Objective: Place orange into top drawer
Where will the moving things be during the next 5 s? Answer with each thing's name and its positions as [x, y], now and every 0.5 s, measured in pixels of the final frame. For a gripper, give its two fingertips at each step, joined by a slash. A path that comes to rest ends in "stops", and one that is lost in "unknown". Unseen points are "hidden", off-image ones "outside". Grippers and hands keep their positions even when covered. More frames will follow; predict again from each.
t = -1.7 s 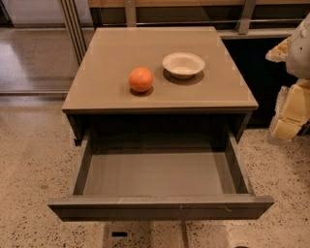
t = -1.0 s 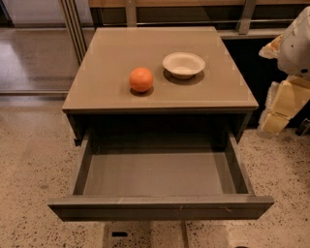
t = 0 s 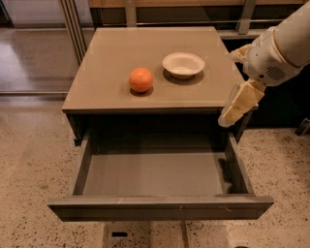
robot gripper: [223, 124]/[228, 55] [219, 121]/[230, 54] [205, 110]/[224, 45] [186, 96]/[209, 34] [166, 83]/[187, 27] [152, 82]/[170, 29] [143, 85]/[159, 34] [137, 89]/[151, 39] [134, 92]/[146, 45] [135, 95]/[146, 50] [135, 94]/[144, 57]

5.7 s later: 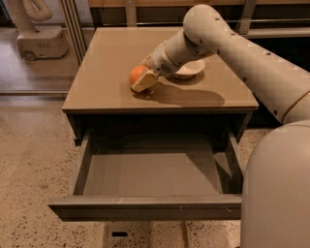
orange: [141, 77] [141, 78] [139, 80] [144, 92] [145, 100] [146, 109] [151, 138] [155, 161] [157, 161] [159, 161] [160, 159]
robot gripper: [135, 89]/[139, 67] [135, 90]/[138, 67] [136, 94]/[136, 66] [142, 108]/[139, 76] [144, 116]/[139, 84] [144, 126]/[139, 94] [149, 156]/[144, 124] [154, 179]/[148, 149] [155, 178]/[150, 149] [156, 177]/[152, 149] [157, 174]/[154, 148]

